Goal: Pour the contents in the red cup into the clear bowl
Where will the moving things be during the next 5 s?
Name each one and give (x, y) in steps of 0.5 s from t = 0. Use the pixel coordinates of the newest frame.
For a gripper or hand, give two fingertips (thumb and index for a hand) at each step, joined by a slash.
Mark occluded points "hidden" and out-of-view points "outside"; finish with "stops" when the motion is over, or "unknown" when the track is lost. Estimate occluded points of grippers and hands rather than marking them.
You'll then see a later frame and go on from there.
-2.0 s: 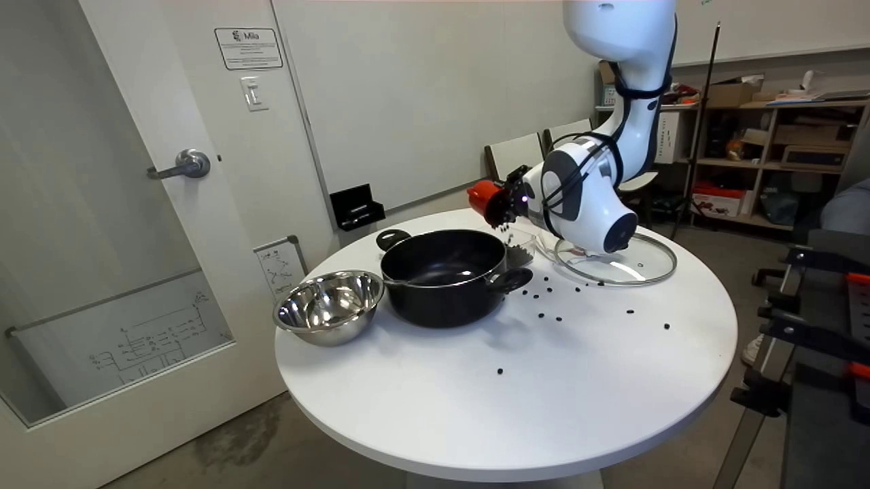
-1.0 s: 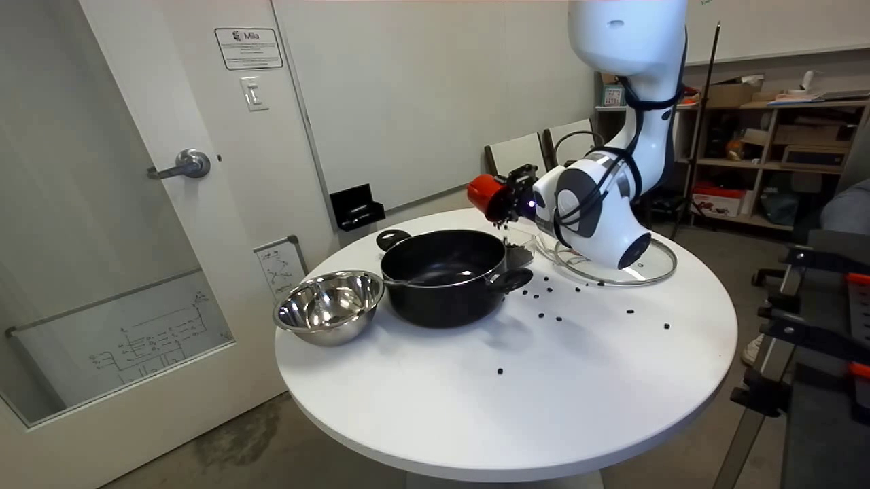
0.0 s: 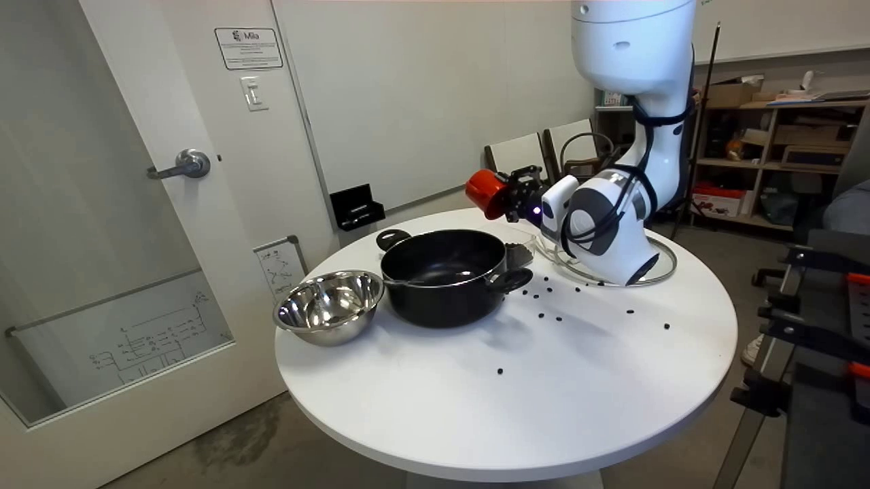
red cup: (488, 192) (489, 184) (489, 179) (484, 167) (471, 144) (484, 124) (533, 118) (590, 116) (613, 122) (633, 166) (660, 215)
gripper: (493, 178)/(492, 182) (496, 170)/(494, 173) (496, 164)/(494, 168) (490, 155)/(489, 158) (478, 124)/(477, 128) (473, 112)/(472, 116) (568, 77)/(567, 80) (628, 83)/(628, 85) (610, 123)/(609, 125) (631, 156)/(630, 158) (685, 232)/(684, 234)

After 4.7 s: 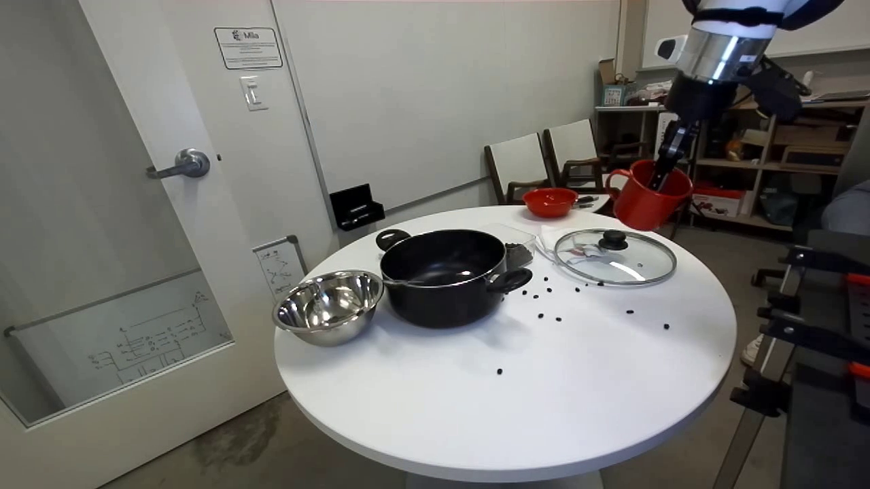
red cup: (650, 196) (670, 231) (689, 267) (671, 274) (625, 254) (624, 262) (616, 270) (617, 277) (620, 292) (610, 295) (612, 305)
human hand: outside outside outside outside (826, 205)/(814, 213) (861, 220)/(854, 232) (861, 216)/(861, 231) (857, 209)/(845, 228) stops
gripper: (653, 189)/(652, 191) (717, 272)/(717, 275) (713, 279)/(713, 282) (672, 265)/(672, 267) (628, 246)/(628, 248) (630, 252)/(629, 254) (622, 262)/(621, 265) (625, 268)/(624, 270) (626, 283)/(625, 285) (614, 285)/(613, 287) (619, 296)/(618, 299)

